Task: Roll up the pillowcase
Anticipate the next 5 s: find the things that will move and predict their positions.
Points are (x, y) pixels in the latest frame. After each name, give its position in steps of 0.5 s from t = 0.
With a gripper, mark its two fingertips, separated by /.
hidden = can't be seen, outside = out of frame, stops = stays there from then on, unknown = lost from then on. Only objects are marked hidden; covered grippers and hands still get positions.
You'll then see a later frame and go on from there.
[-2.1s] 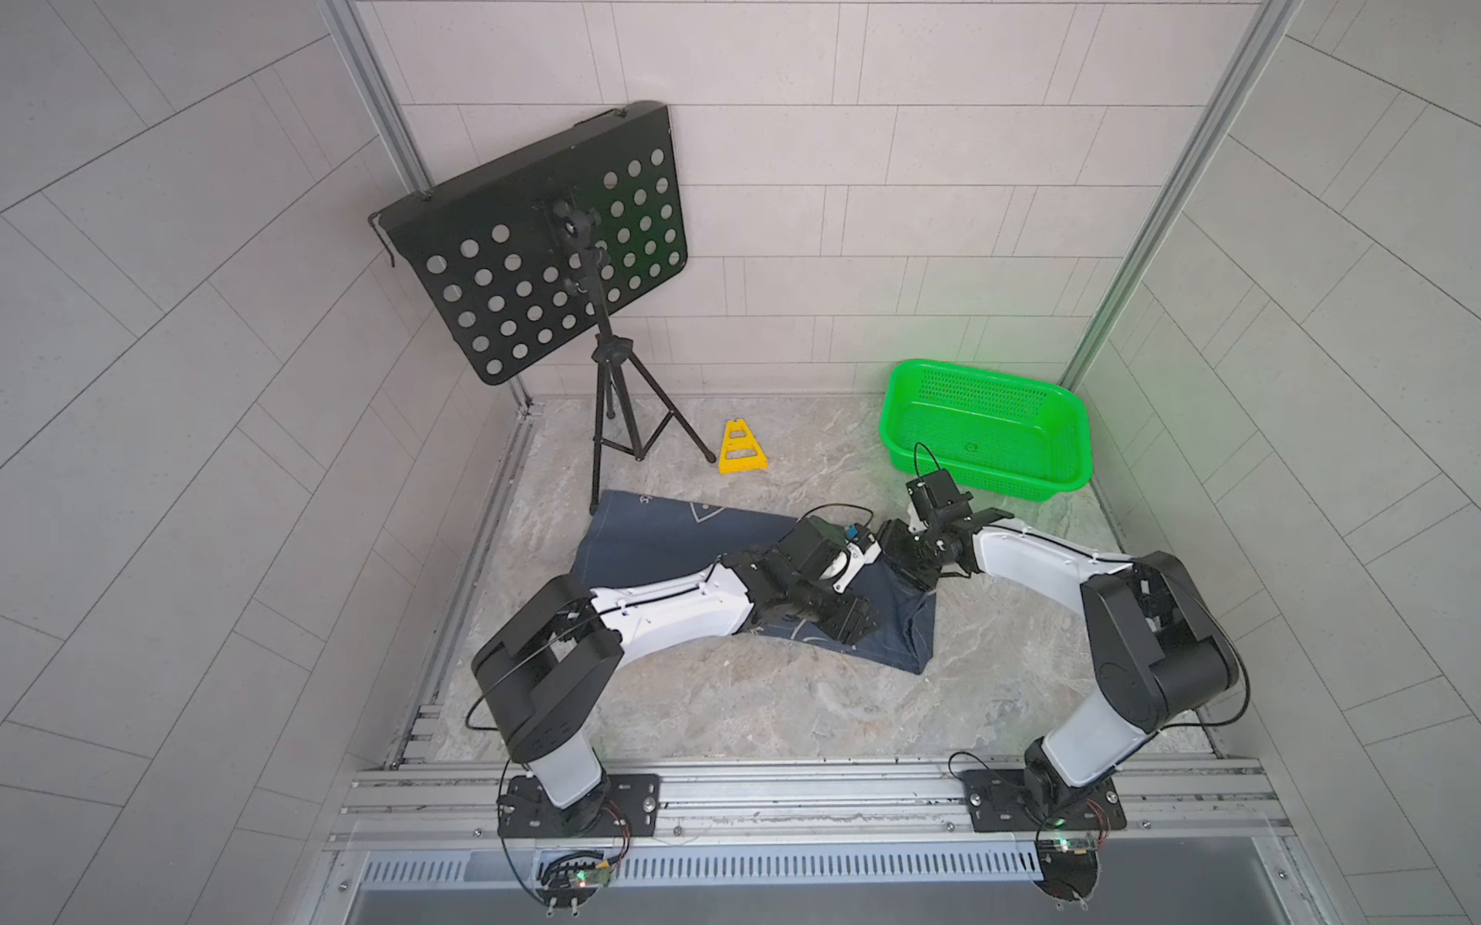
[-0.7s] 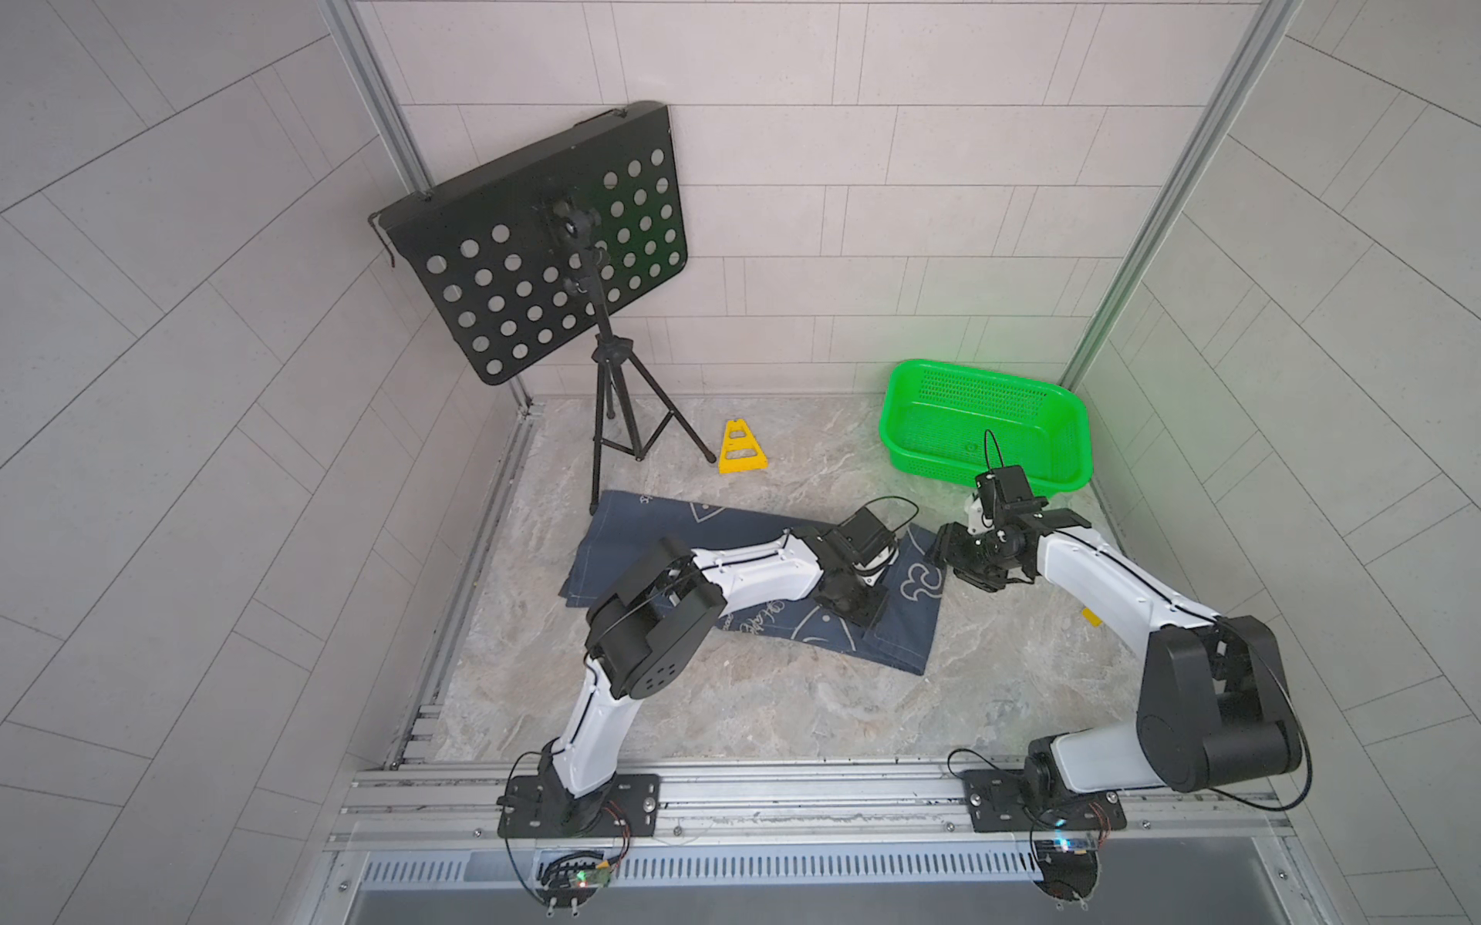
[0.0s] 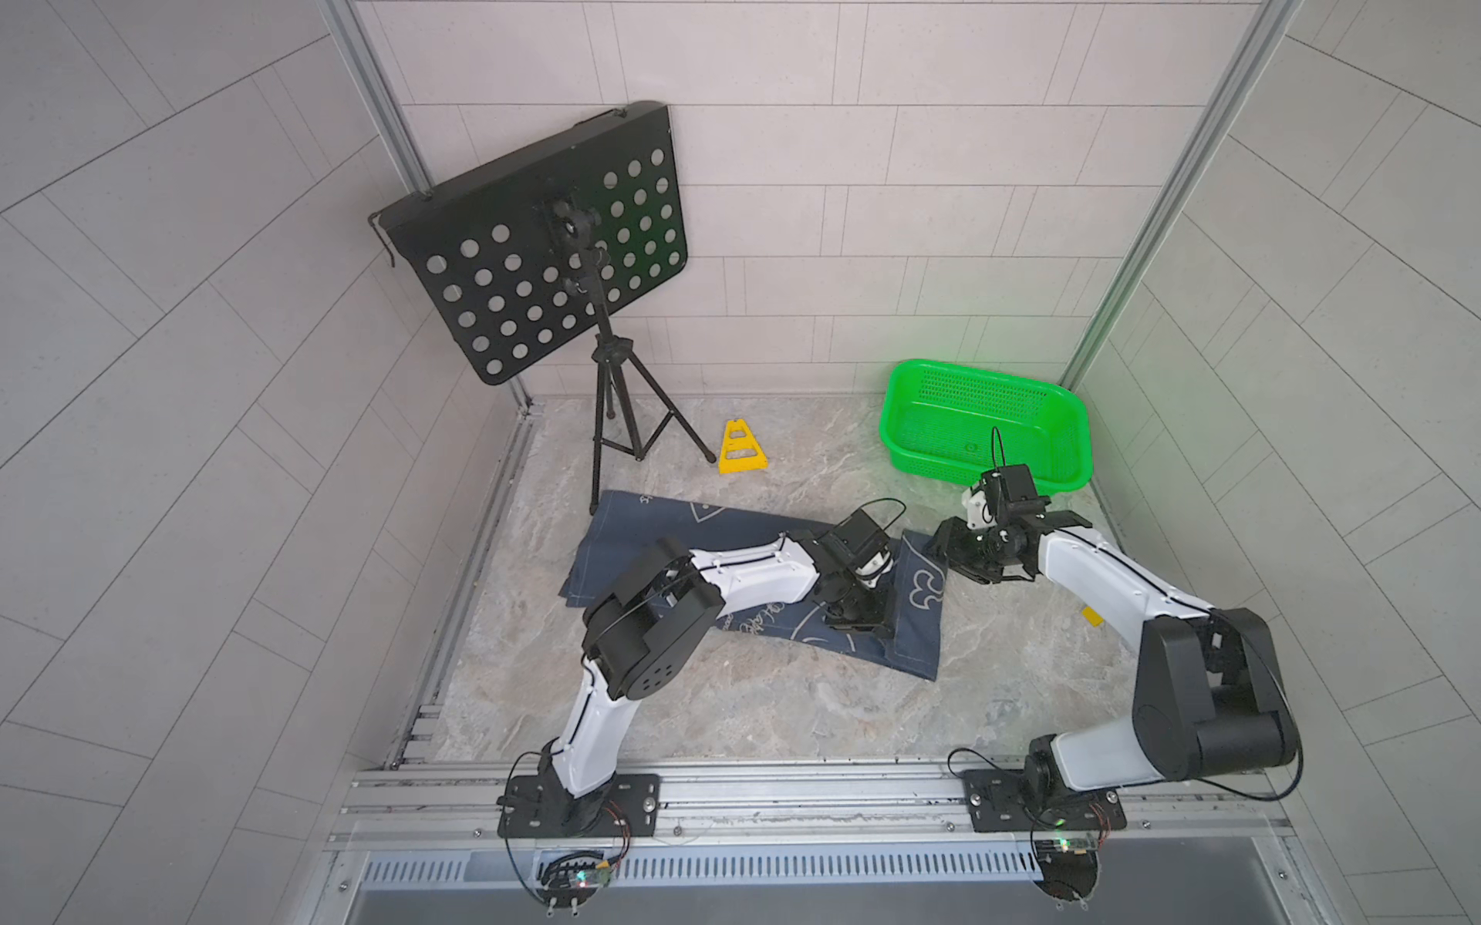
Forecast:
dark blue patterned pillowcase: (761, 580) (759, 580) (759, 580) (759, 580) (759, 580) (759, 580) (762, 580) (769, 578) (794, 579) (787, 580) (774, 578)
left gripper: (877, 636)/(893, 627) (861, 631)/(879, 624) (861, 631)/(879, 624) (864, 629)/(882, 623) (872, 625)/(891, 615) (883, 620)/(901, 605) (889, 616)/(908, 598) (891, 613)/(909, 597) (890, 602)/(908, 587) (873, 604)/(892, 590) (855, 606)/(874, 592)
right gripper: (928, 546)/(935, 555) (914, 543)/(921, 553) (920, 539)/(929, 550) (914, 529)/(926, 543) (920, 541)/(933, 558) (922, 576)/(940, 594) (928, 593)/(945, 608) (938, 590)/(946, 599) (957, 576)/(964, 583) (929, 565)/(936, 573) (886, 552)/(895, 562)

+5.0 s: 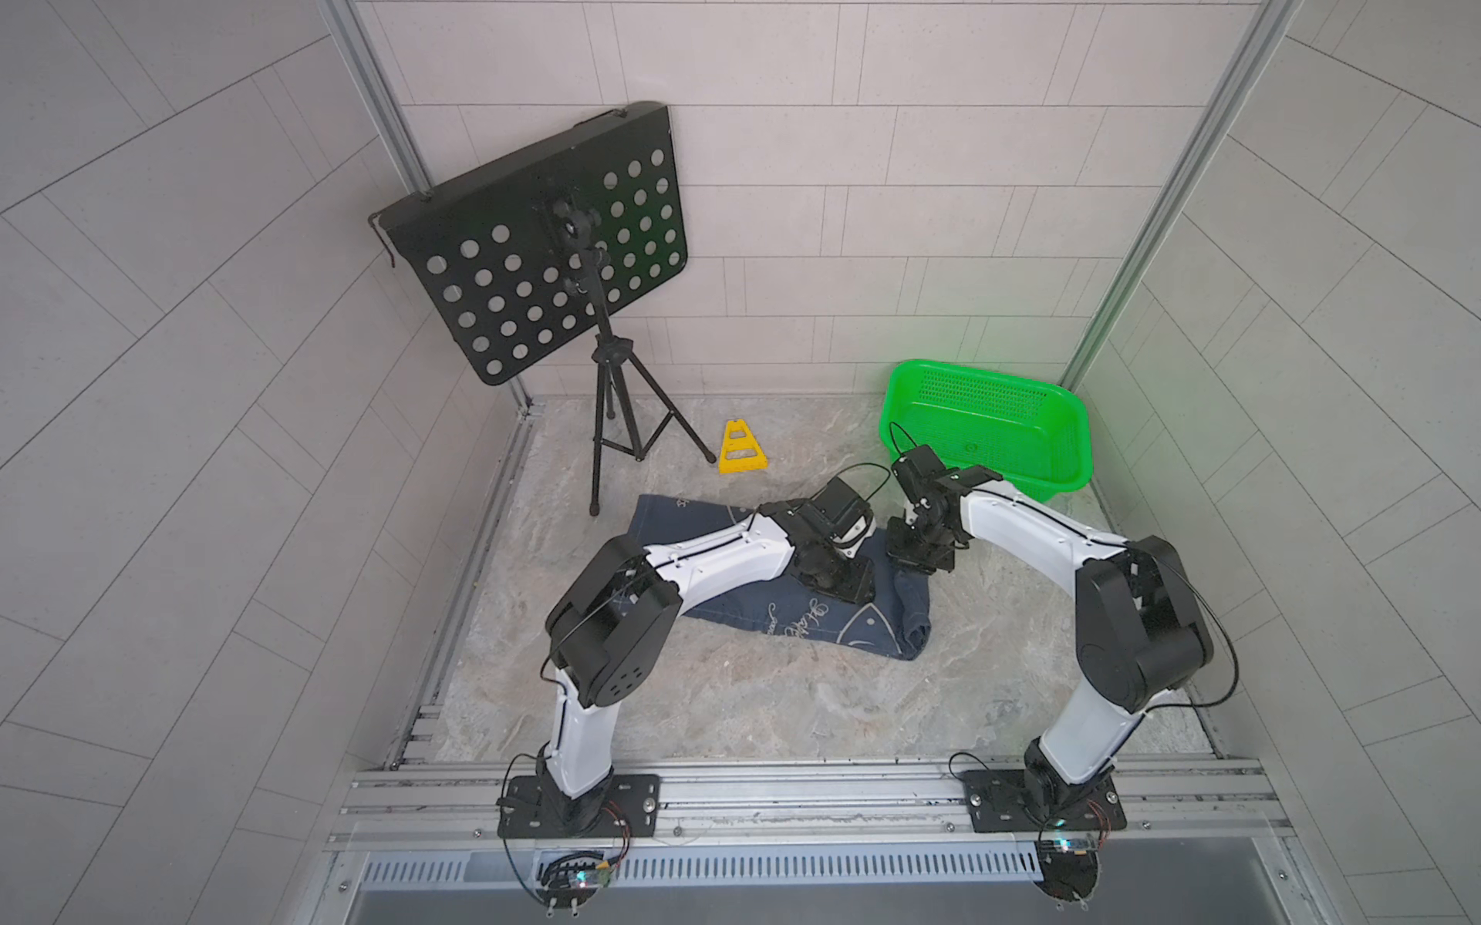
left gripper: (856, 606)/(875, 592) (856, 614)/(874, 598) (867, 626)/(884, 610) (859, 643)/(877, 624) (842, 641)/(861, 622) (879, 606)/(896, 587) (882, 601)/(898, 584) (875, 599)/(891, 583) (869, 596)/(885, 580) (863, 593)/(879, 577) (842, 597)/(861, 579)
right gripper: (889, 553)/(898, 562) (873, 542)/(882, 556) (883, 529)/(894, 547) (882, 523)/(896, 539) (879, 525)/(893, 541) (921, 555)/(940, 576) (908, 574)/(929, 594) (900, 580)/(912, 592) (905, 573)/(916, 583) (910, 565)/(920, 574) (885, 550)/(894, 560)

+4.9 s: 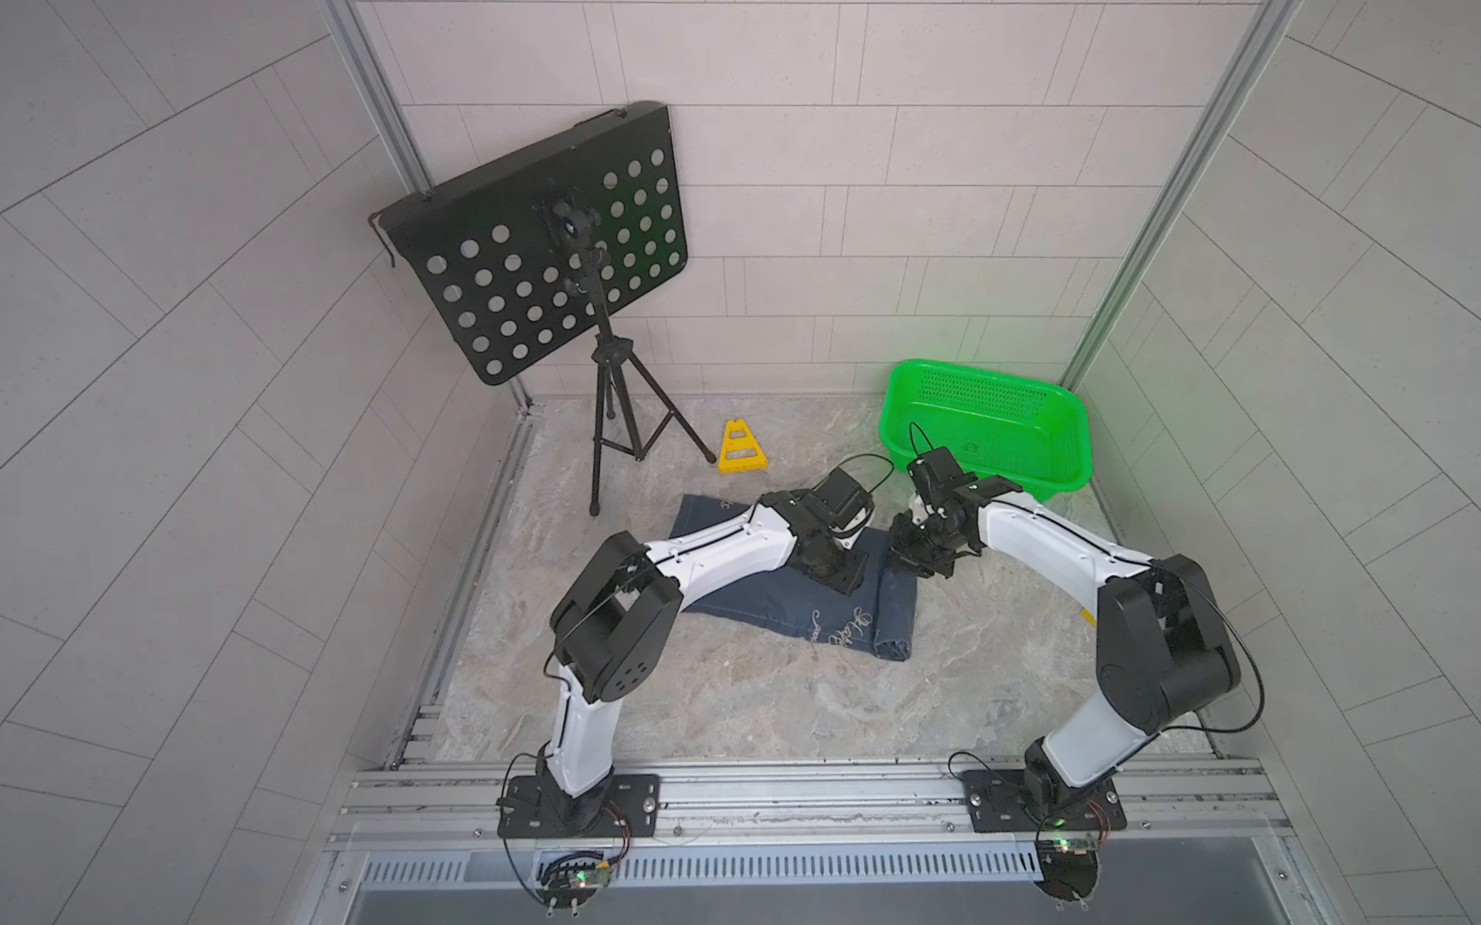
dark blue patterned pillowcase: (791, 578) (782, 574) (780, 573) (780, 573) (780, 571) (780, 571) (780, 571) (807, 571) (837, 583) (824, 579) (810, 576)
left gripper: (845, 594)/(863, 576) (833, 610)/(852, 593) (857, 617)/(873, 600) (850, 632)/(868, 614) (847, 636)/(865, 617) (856, 606)/(875, 585) (849, 597)/(868, 578) (853, 597)/(872, 578) (853, 592)/(871, 573) (838, 590)/(857, 572) (821, 593)/(839, 575)
right gripper: (891, 553)/(900, 562) (862, 541)/(871, 554) (878, 522)/(890, 540) (873, 525)/(886, 544) (875, 527)/(889, 543) (905, 578)/(930, 601) (879, 576)/(896, 594) (910, 582)/(919, 592) (939, 586)/(947, 596) (905, 570)/(914, 579) (861, 546)/(870, 559)

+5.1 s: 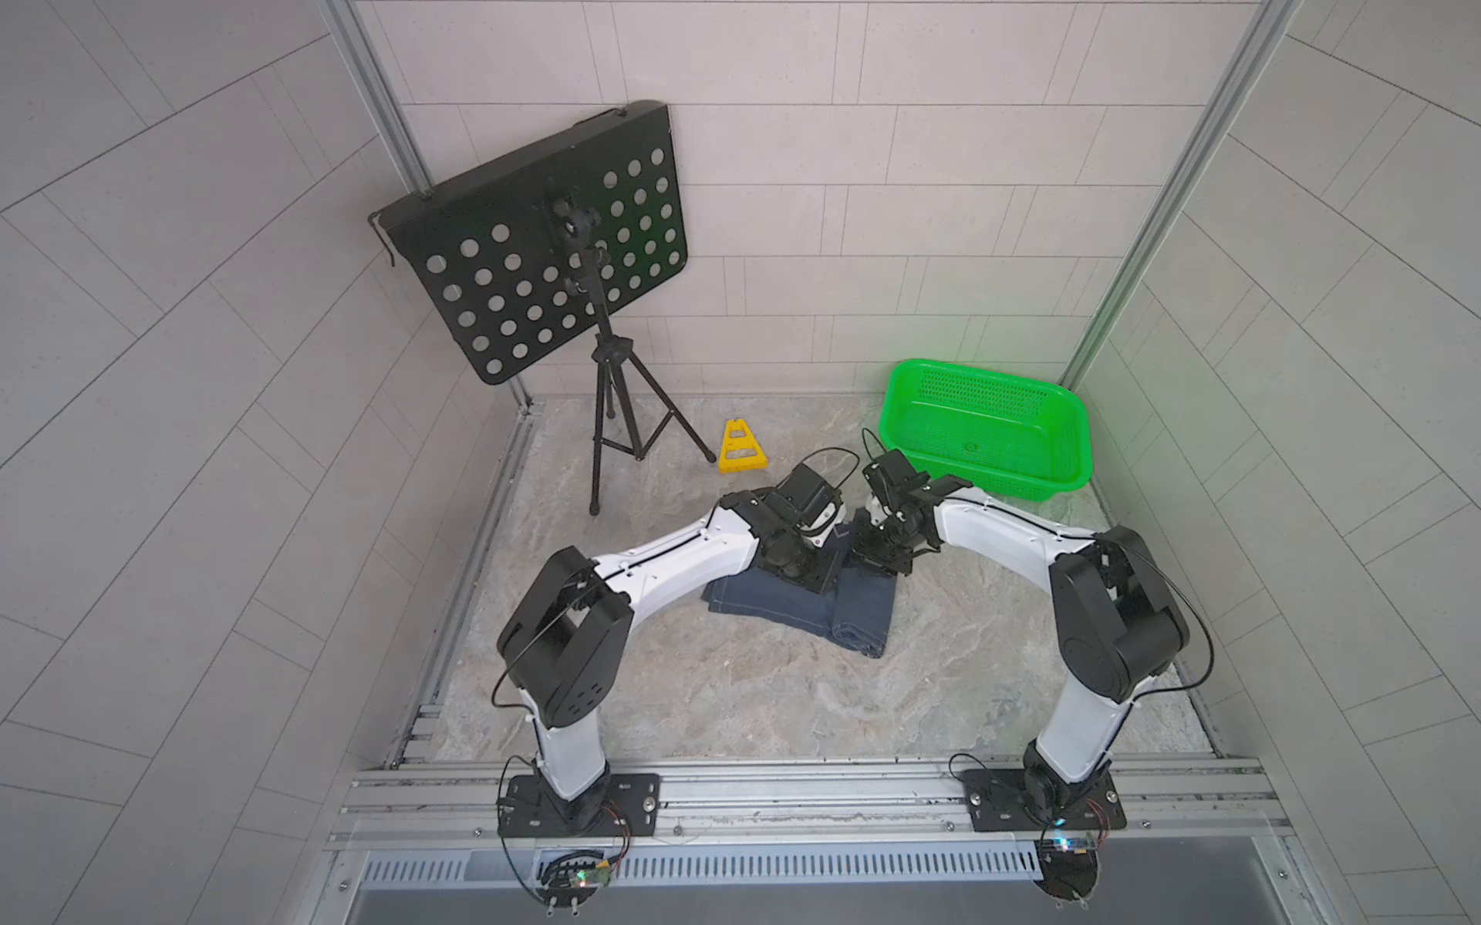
dark blue patterned pillowcase: (808, 576) (808, 576) (806, 575) (805, 573) (805, 573) (805, 572) (814, 571) (851, 571) (864, 578) (848, 577) (842, 576)
left gripper: (817, 594)/(835, 576) (847, 613)/(865, 597) (839, 624)/(858, 607) (836, 630)/(854, 611) (847, 612)/(865, 593) (847, 597)/(865, 579) (846, 590)/(864, 571) (838, 573)/(857, 555) (828, 584)/(847, 564) (819, 590)/(837, 571) (828, 598)/(847, 580)
right gripper: (852, 541)/(861, 555) (875, 516)/(889, 534) (866, 517)/(881, 534) (865, 523)/(882, 540) (894, 547)/(917, 568) (878, 567)/(897, 592) (880, 574)/(895, 591) (921, 574)/(930, 586) (918, 563)/(927, 575) (873, 543)/(884, 556) (860, 517)/(873, 535)

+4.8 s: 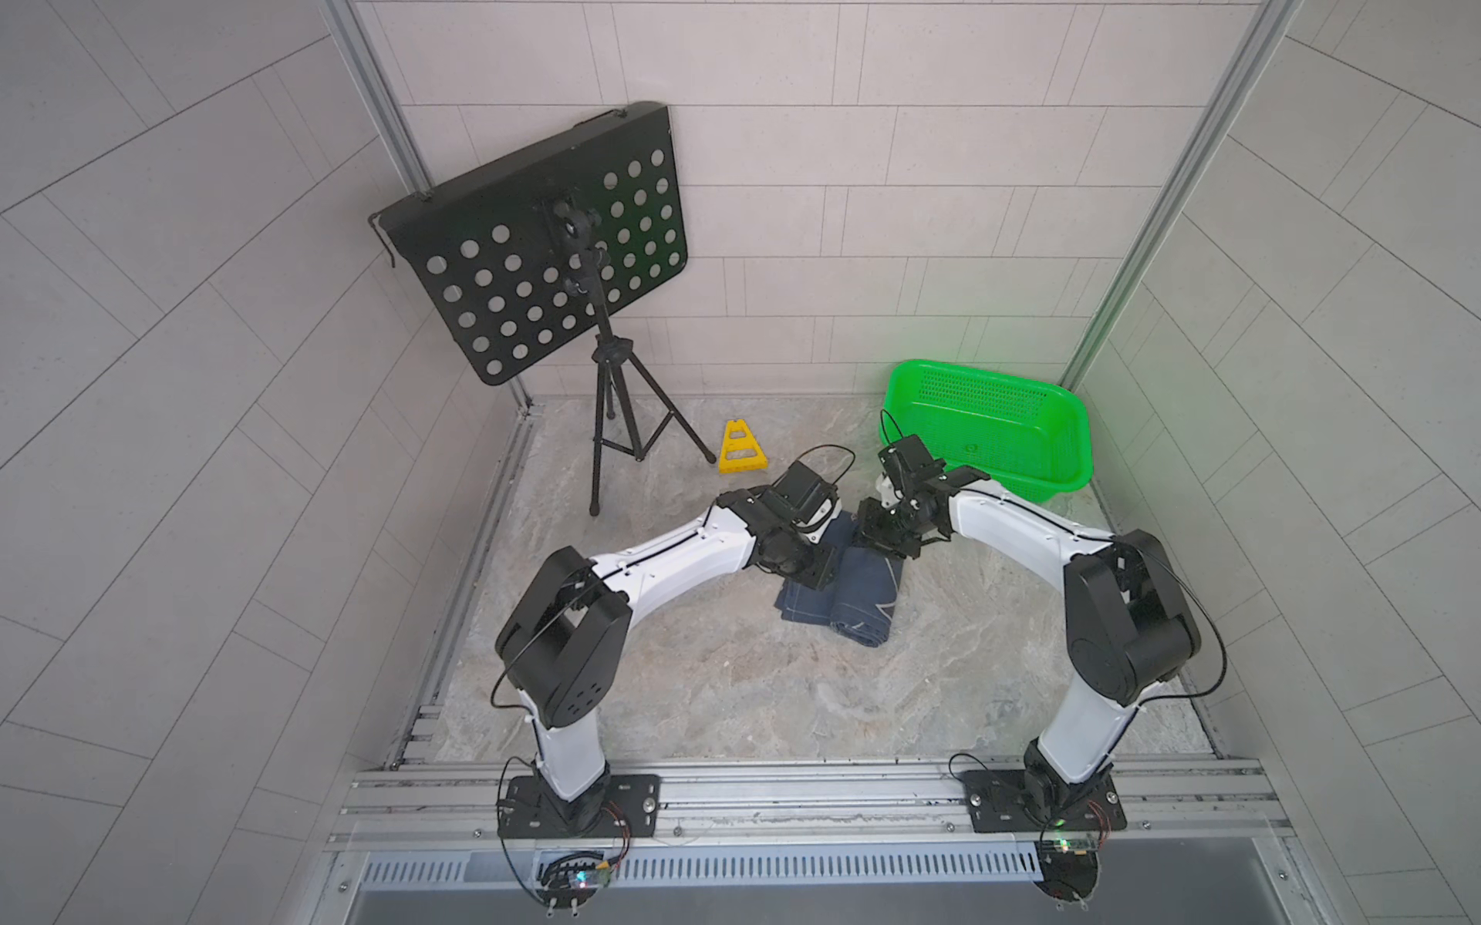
dark blue patterned pillowcase: (842, 576) (842, 576) (842, 576) (842, 575) (842, 573) (866, 578) (891, 582) (884, 580) (869, 574) (859, 569) (853, 567)
left gripper: (815, 590)/(833, 571) (849, 610)/(868, 594) (845, 614)/(864, 597) (841, 611)/(860, 593) (838, 580)/(856, 562) (839, 575)/(856, 557) (840, 570)/(856, 551) (826, 590)/(845, 569) (816, 587)/(833, 568) (819, 592)/(837, 573) (822, 596)/(841, 577)
right gripper: (854, 527)/(865, 543) (870, 502)/(884, 523) (878, 495)/(896, 515) (884, 505)/(905, 525) (886, 580)/(905, 604) (905, 577)/(919, 595) (924, 574)/(934, 587) (900, 555)/(909, 569) (868, 533)/(881, 549) (856, 514)/(874, 532) (854, 501)/(875, 522)

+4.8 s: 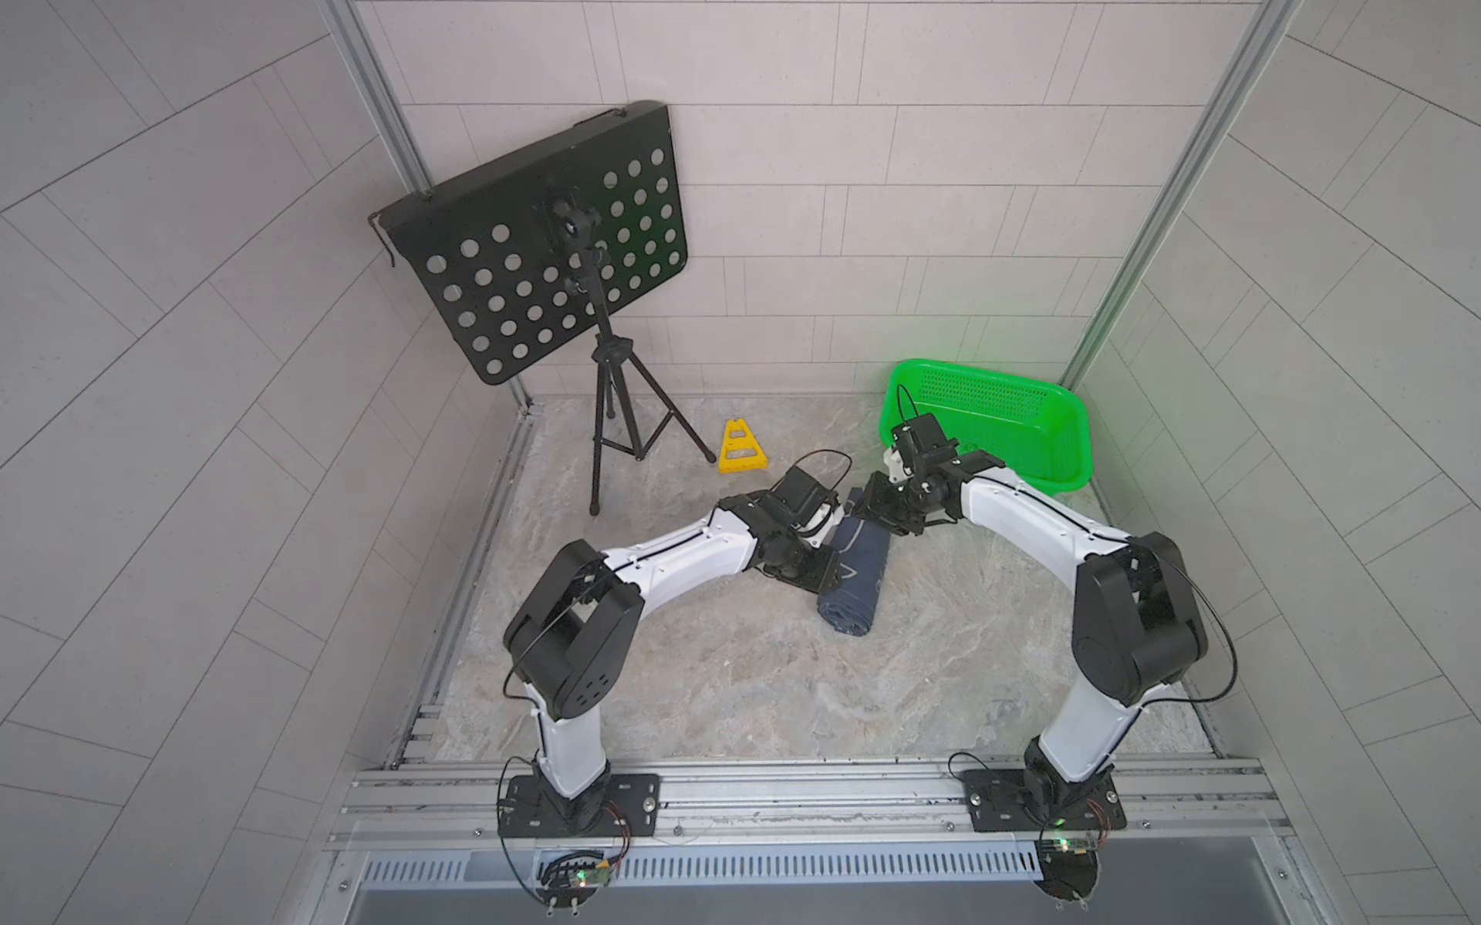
dark blue patterned pillowcase: (854, 567) (852, 567) (850, 568) (849, 568) (849, 567) (849, 567) (870, 522) (930, 422) (961, 388) (974, 404) (970, 422)
left gripper: (822, 594)/(840, 576) (823, 598)/(842, 579) (825, 601)/(844, 583) (827, 581)/(845, 563) (830, 552)/(846, 534) (831, 555)/(847, 536) (821, 518)/(837, 499) (805, 499)/(819, 481) (793, 500)/(807, 482) (791, 507)/(806, 488) (790, 514)/(806, 495)
right gripper: (849, 502)/(870, 523) (861, 499)/(883, 520) (872, 496)/(895, 517) (879, 521)/(902, 545) (871, 555)/(892, 584) (862, 558)/(878, 580) (879, 515)/(892, 535) (936, 423)/(947, 442) (962, 392)/(971, 409) (966, 402)/(974, 417) (962, 412)/(972, 424)

